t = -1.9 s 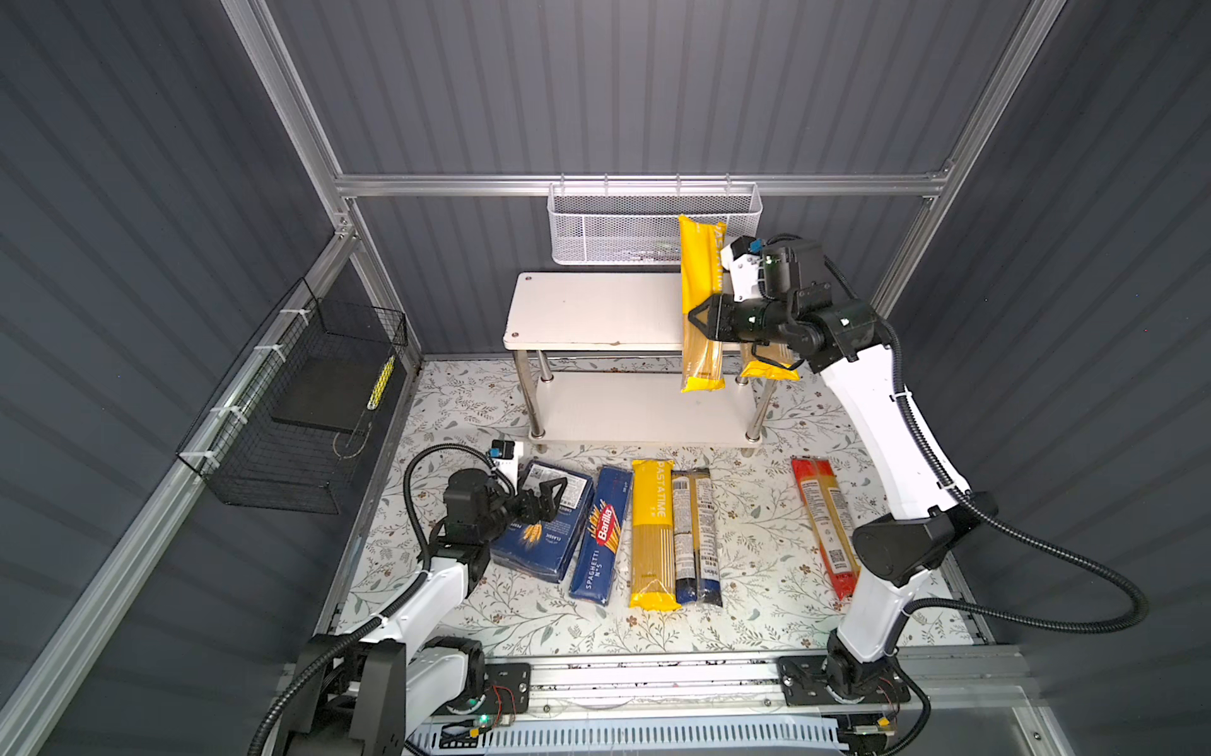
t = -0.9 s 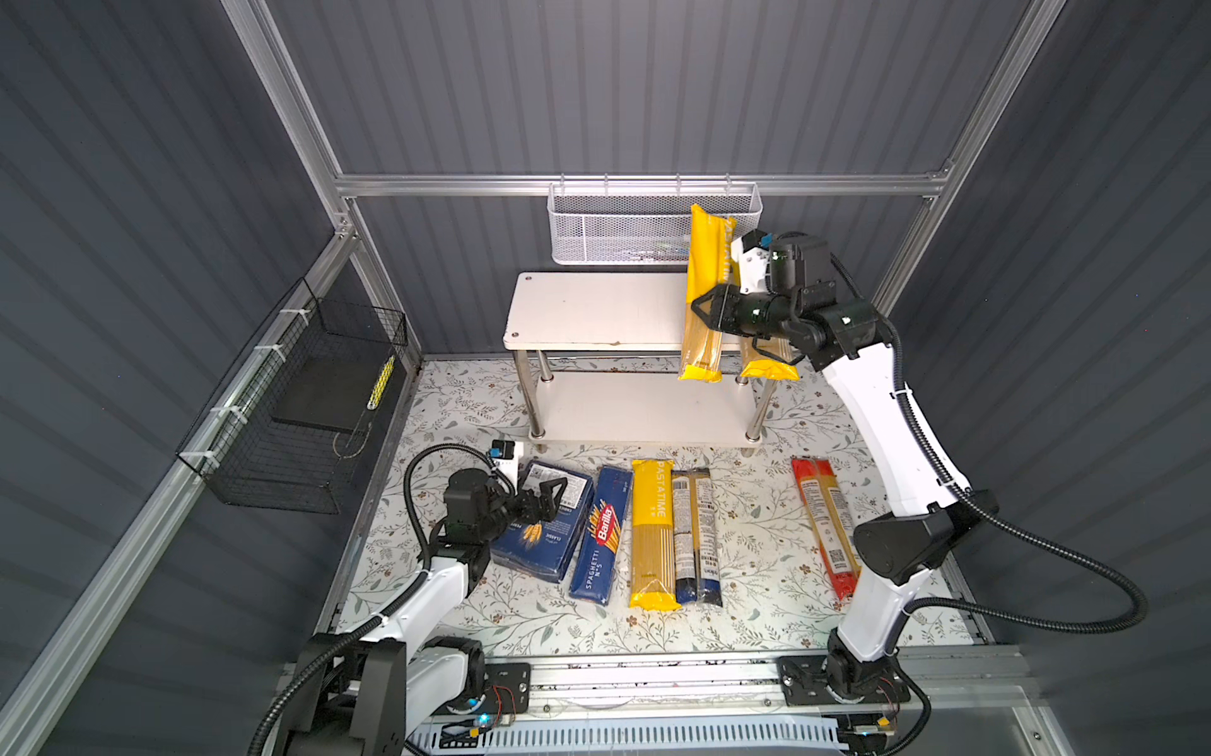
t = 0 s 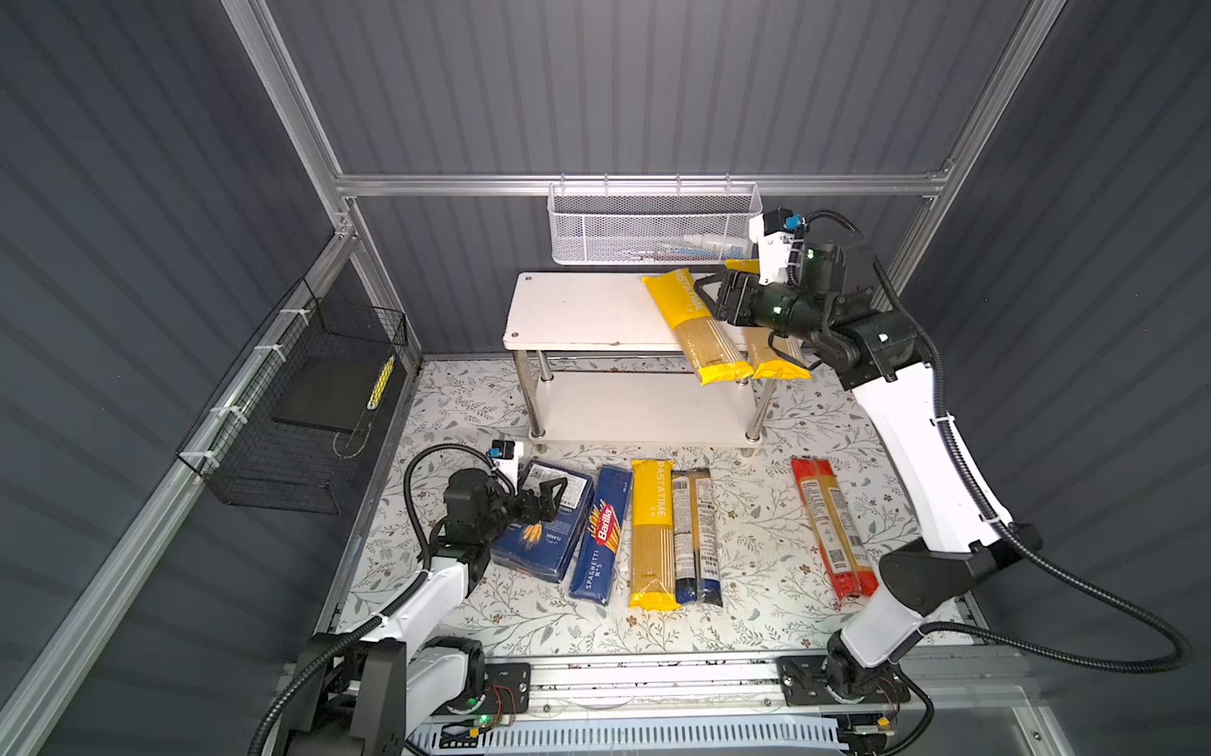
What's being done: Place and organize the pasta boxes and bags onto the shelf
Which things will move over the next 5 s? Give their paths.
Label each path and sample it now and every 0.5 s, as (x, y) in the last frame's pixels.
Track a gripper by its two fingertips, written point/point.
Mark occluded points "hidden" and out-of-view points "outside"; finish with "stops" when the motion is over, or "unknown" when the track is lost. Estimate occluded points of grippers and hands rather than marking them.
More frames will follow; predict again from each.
robot's right gripper: (693, 287)/(718, 290) (711, 383)/(739, 373) (700, 394)/(728, 385) (682, 392)/(710, 382) (653, 393)/(680, 381) (627, 382)/(654, 368) (597, 404)/(623, 385) (573, 376)/(607, 360) (583, 376)/(621, 361) (610, 375)/(648, 360) (608, 403)/(644, 382)

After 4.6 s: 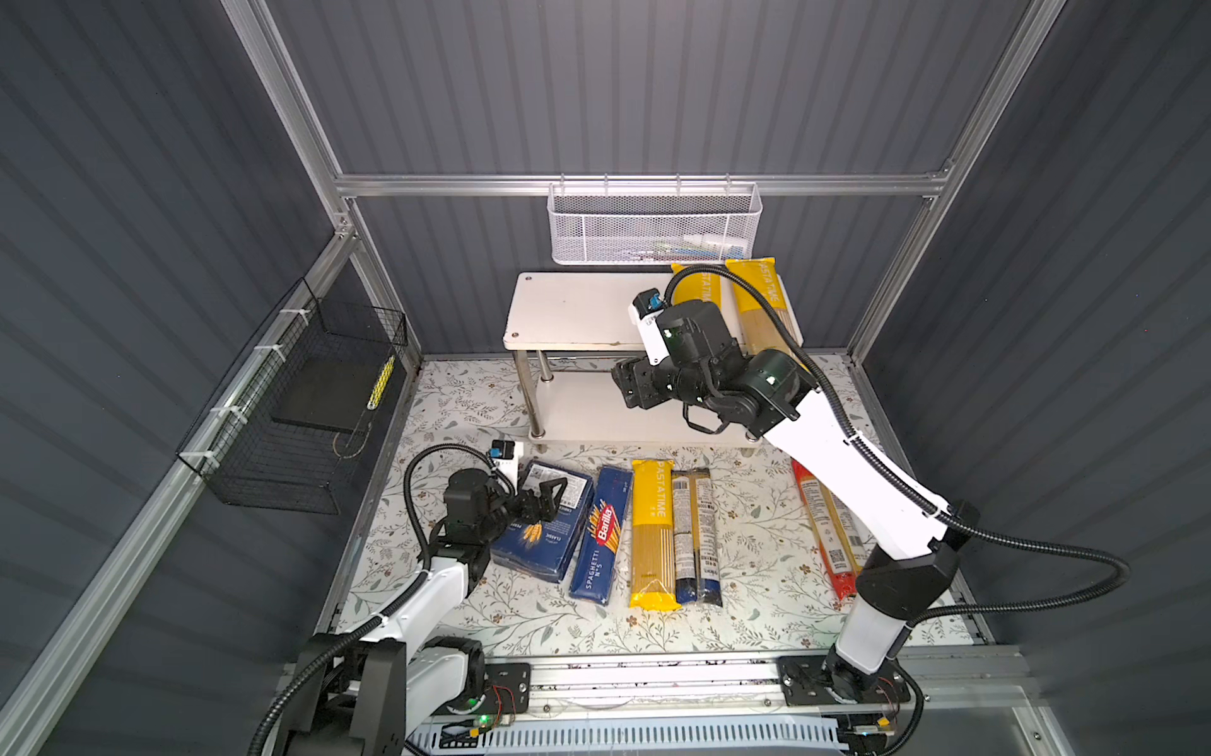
robot's right gripper: (612, 376)/(651, 361) (607, 415)/(641, 391) (659, 494)/(699, 470) (724, 490)/(775, 489) (771, 489)/(821, 508) (789, 486)/(836, 511) (809, 481)/(852, 512) (806, 476)/(848, 505) (810, 479)/(849, 511) (801, 478)/(837, 509) (792, 476)/(825, 508)

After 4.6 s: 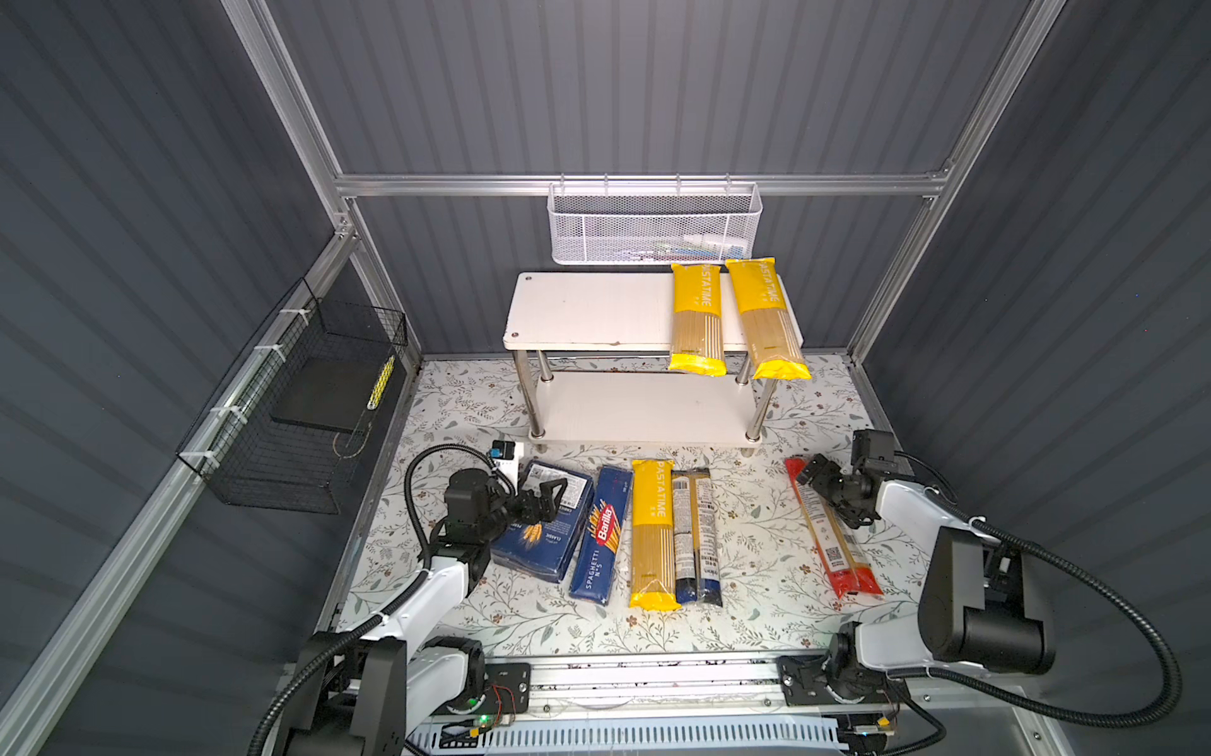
red spaghetti bag: (831, 527) (820, 532) (809, 536) (792, 540) (774, 542) stops
robot's right gripper: (798, 476)/(834, 508) (787, 478)/(818, 510) (782, 489)/(813, 522) (773, 499)/(804, 531) (757, 513)/(793, 542) (770, 512)/(815, 537) (757, 521)/(805, 538) (753, 526)/(800, 542) (753, 527)/(801, 542) (750, 526)/(795, 539) (755, 528)/(789, 537)

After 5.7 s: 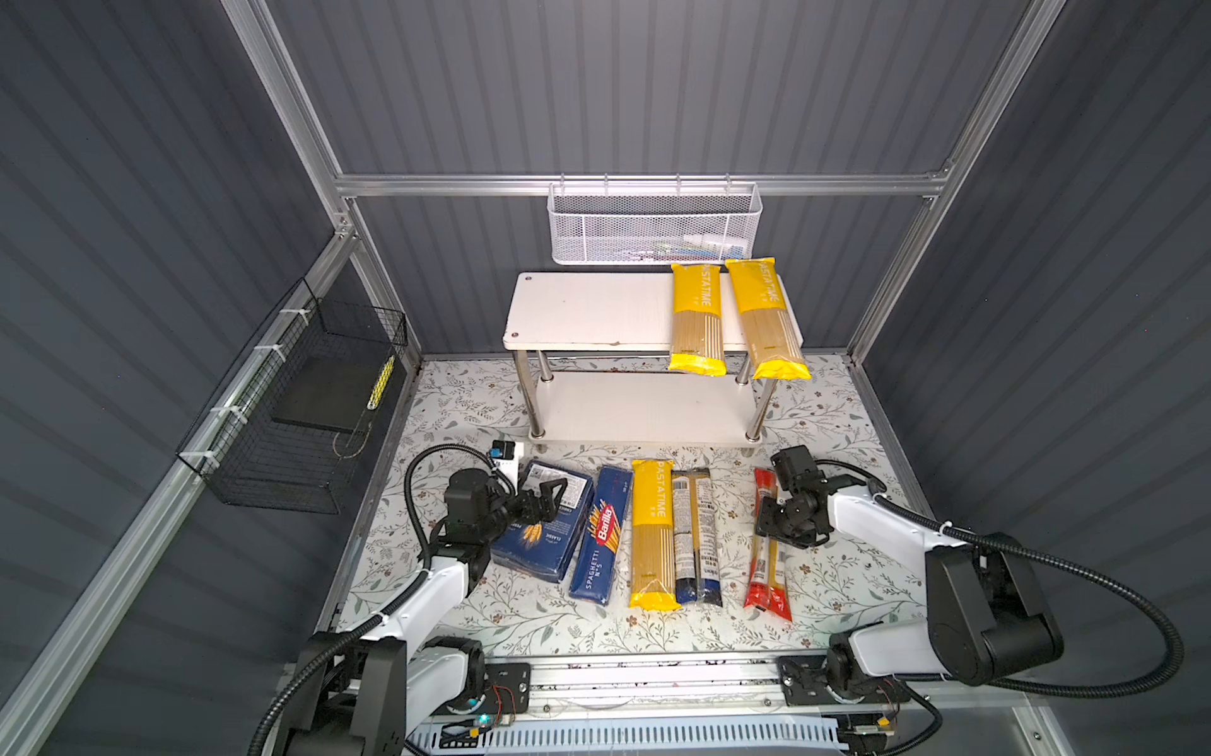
red spaghetti bag: (768, 542) (764, 537) (752, 523) (730, 516) (693, 507) (655, 476) (623, 437) (612, 387) (622, 341) (625, 320) (629, 299)
robot's right gripper: (756, 530)/(780, 537) (756, 525)/(771, 531) (750, 513)/(761, 518) (722, 503)/(732, 504) (679, 495)/(690, 493) (640, 473)/(650, 470) (612, 431)/(622, 428) (598, 379)/(609, 376) (609, 334)/(619, 332) (614, 312)/(624, 312) (620, 289)/(629, 290)

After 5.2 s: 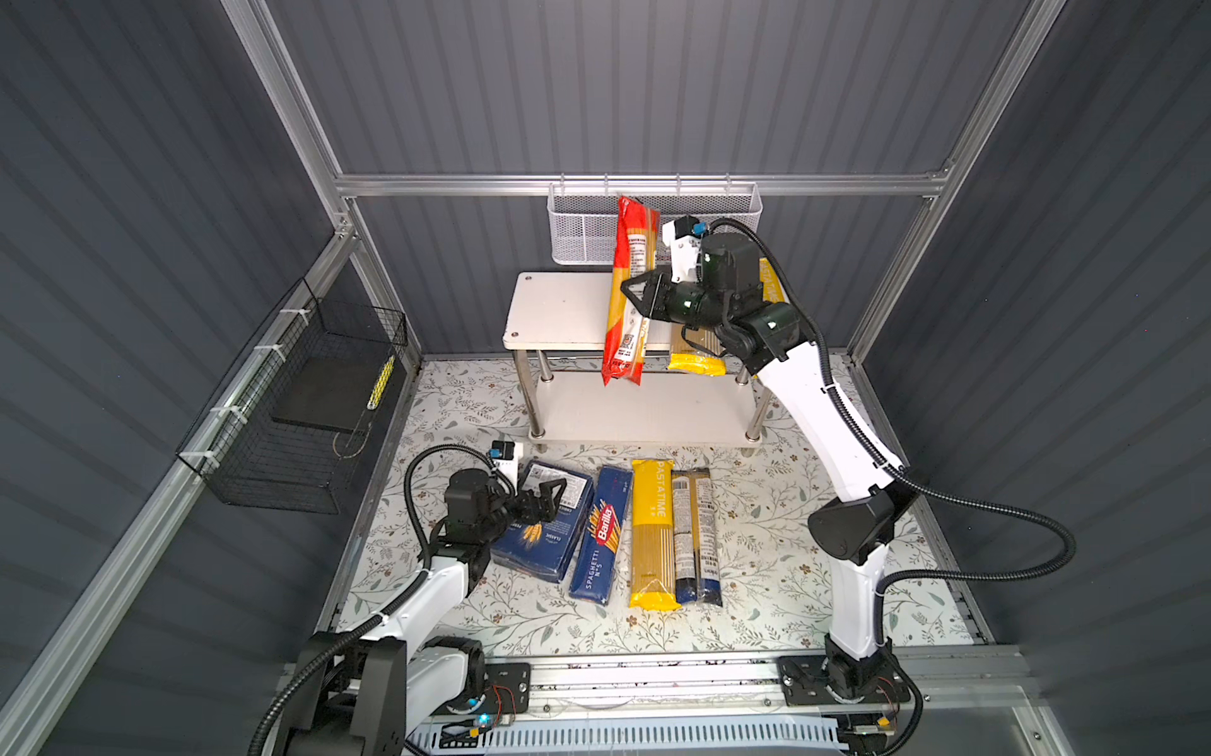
red spaghetti bag: (630, 291) (643, 279) (639, 308) (635, 316) (632, 317) stops
robot's right gripper: (622, 286)/(631, 288) (641, 270)/(649, 273) (635, 277)/(647, 282) (635, 264)/(656, 271) (599, 336)/(630, 326) (616, 392)/(645, 376) (612, 396)/(642, 379) (597, 390)/(626, 374) (580, 383)/(609, 366) (576, 374)/(607, 359) (578, 366)/(610, 352)

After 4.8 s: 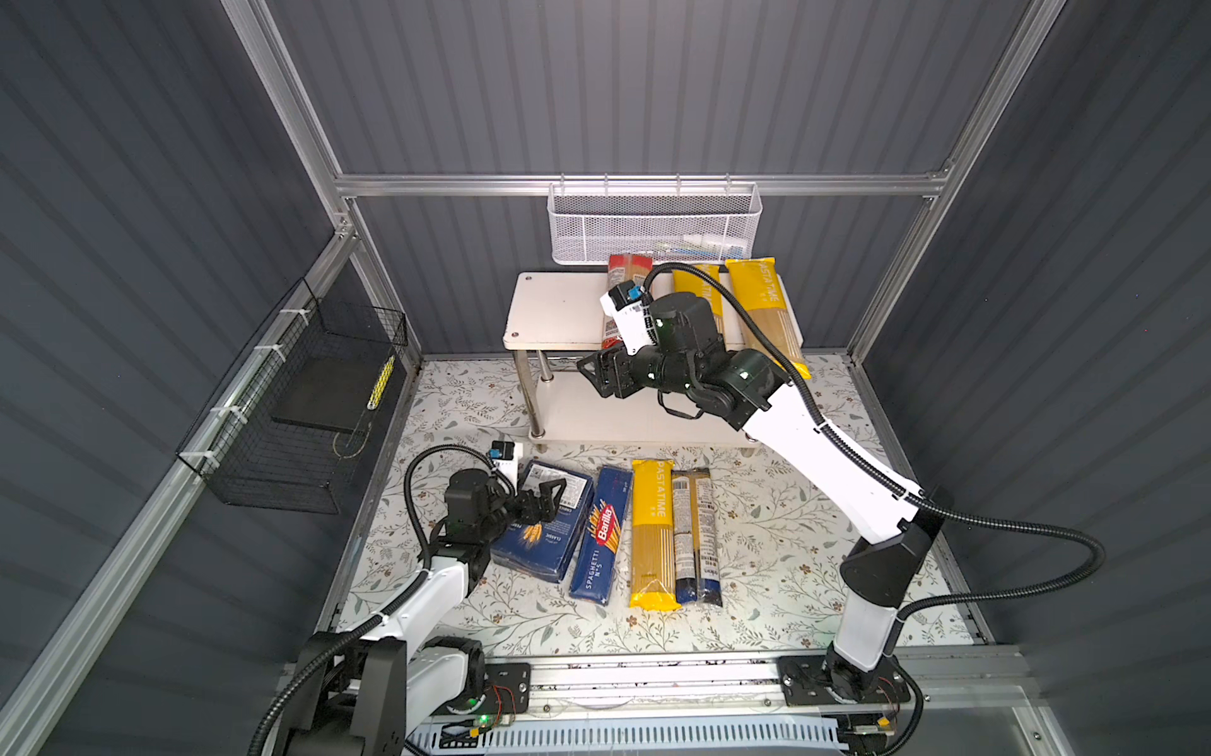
robot's right gripper: (579, 365)/(611, 352) (593, 373)/(625, 359) (625, 402)/(660, 383) (675, 461)/(714, 446) (700, 511)/(743, 507) (711, 537)/(755, 540) (691, 547)/(737, 548) (677, 545)/(723, 544) (678, 551)/(724, 550) (680, 551)/(726, 550) (694, 547)/(741, 545)

